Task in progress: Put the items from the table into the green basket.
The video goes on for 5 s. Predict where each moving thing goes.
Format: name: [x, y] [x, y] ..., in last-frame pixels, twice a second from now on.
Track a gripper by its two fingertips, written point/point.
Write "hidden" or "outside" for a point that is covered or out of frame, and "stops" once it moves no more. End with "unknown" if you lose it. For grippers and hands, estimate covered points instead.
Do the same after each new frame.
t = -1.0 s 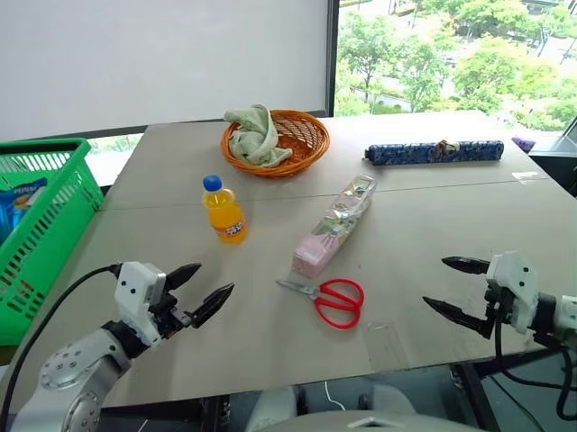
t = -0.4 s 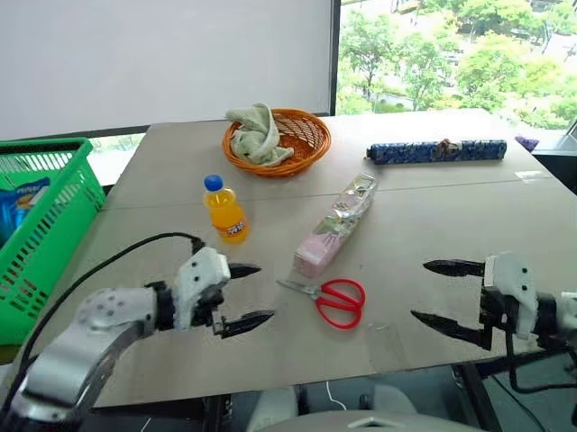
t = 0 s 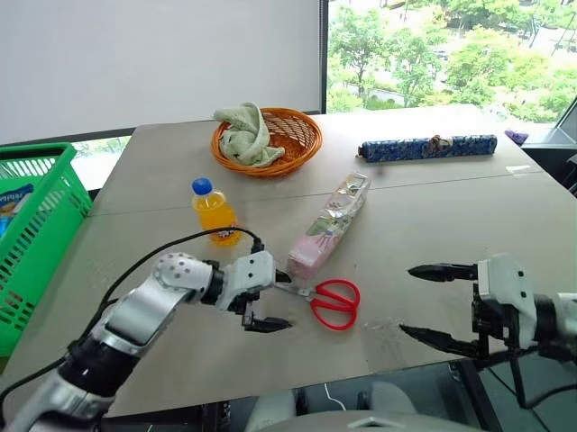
red-handled scissors: [323, 301] [318, 303] [300, 313] [224, 175] [149, 186] [142, 216] [144, 219] [139, 223] [134, 226] [133, 226] [128, 230]
orange soda bottle: [215, 214] [208, 217] [193, 225] [221, 211] [228, 208] [235, 213] [260, 219] [255, 214] [163, 169] [5, 131] hidden
long pink and clear package: [328, 227] [324, 226] [312, 228] [334, 225] [340, 225] [334, 225] [333, 224] [330, 225] [326, 225] stops
left gripper: [292, 281]/[293, 325] [300, 293]/[297, 314] [281, 311]/[279, 319] [217, 204]/[216, 211] [146, 204]/[150, 208] [166, 215]/[176, 226] [216, 210]/[232, 235] [235, 200]/[258, 225] [146, 163]/[179, 170] [0, 121]/[7, 119] [114, 154]/[123, 159]
right gripper: [408, 271]/[398, 326] [417, 282]/[405, 336] [408, 279]/[398, 333] [380, 234]/[368, 286] [369, 226]/[357, 277] [371, 233]/[359, 283] [375, 235]/[362, 285] [377, 233]/[363, 283] [362, 216]/[348, 266] [338, 190]/[325, 244] [360, 199]/[344, 250]

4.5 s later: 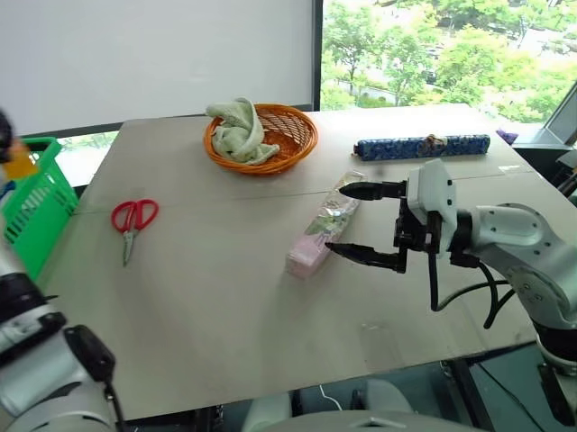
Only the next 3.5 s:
red-handled scissors: [133, 226] [128, 230] [124, 234] [121, 237] [124, 235] [148, 219] [154, 215] [149, 217]
long pink and clear package: [325, 225] [322, 226] [318, 226] [315, 227] [289, 206] [85, 191] hidden hidden
left gripper: [0, 121]/[7, 119] [114, 154]/[123, 159] [228, 187]/[240, 199] [318, 217]/[329, 228] [291, 200]/[297, 206] [88, 175]/[107, 184] outside outside
right gripper: [338, 190]/[325, 244] [360, 199]/[344, 250] [382, 208]/[363, 257] [399, 216]/[377, 263] [389, 211]/[369, 258] [342, 171]/[324, 227] [312, 152]/[295, 211] [308, 150]/[292, 210]

